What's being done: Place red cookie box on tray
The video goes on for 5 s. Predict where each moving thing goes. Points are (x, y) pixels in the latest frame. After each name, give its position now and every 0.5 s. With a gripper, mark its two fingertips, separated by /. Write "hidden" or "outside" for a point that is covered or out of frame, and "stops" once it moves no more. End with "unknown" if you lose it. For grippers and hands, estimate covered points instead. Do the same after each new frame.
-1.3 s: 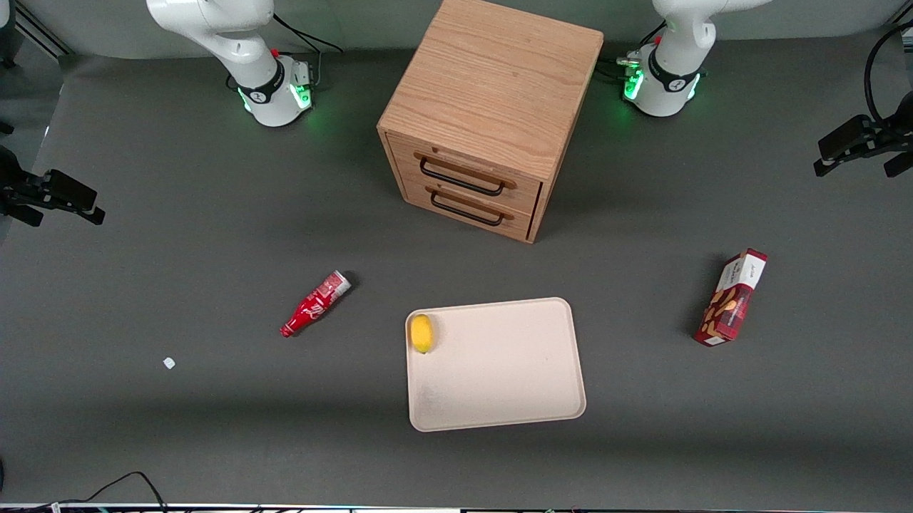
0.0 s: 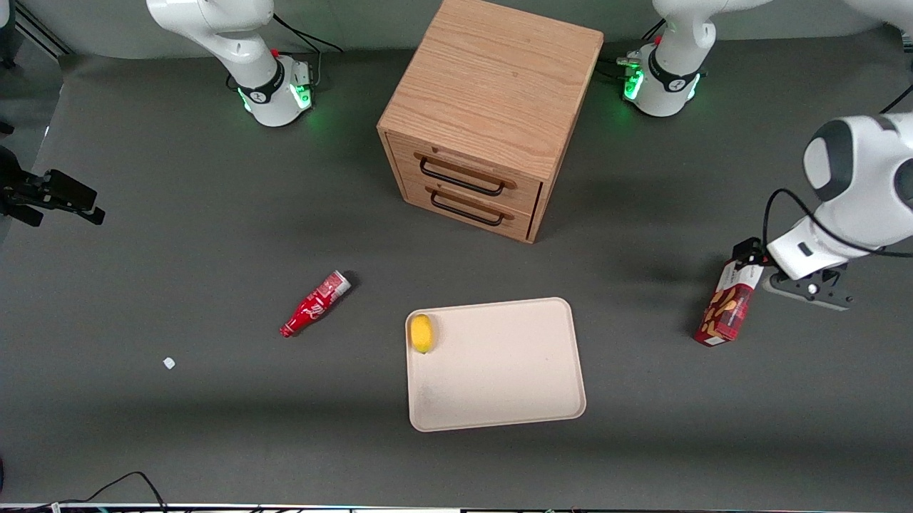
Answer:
red cookie box: (732, 298) (732, 298) (732, 298) (730, 299) (739, 298) (674, 310) (595, 337) (568, 351) stops
gripper: (738, 265)/(786, 278) (718, 287)/(760, 302) (713, 291)/(743, 301) (726, 299)/(733, 301) (748, 300)/(755, 302) (679, 310)/(686, 310) (581, 345)/(587, 344) (563, 354)/(569, 353) (563, 354)/(571, 353) (554, 364)/(595, 358) (628, 353)/(676, 346)

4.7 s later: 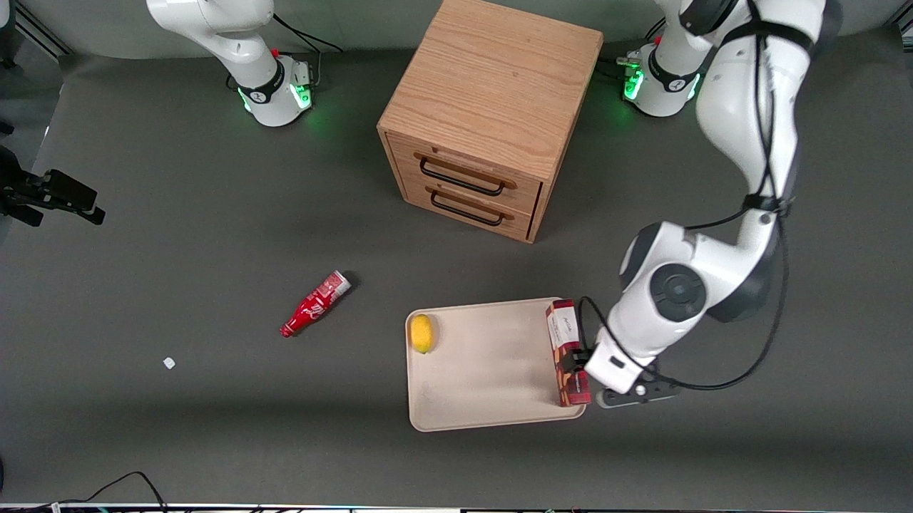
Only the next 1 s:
gripper: (573, 370)/(616, 363) (680, 325)/(732, 321) (799, 260)/(859, 261)

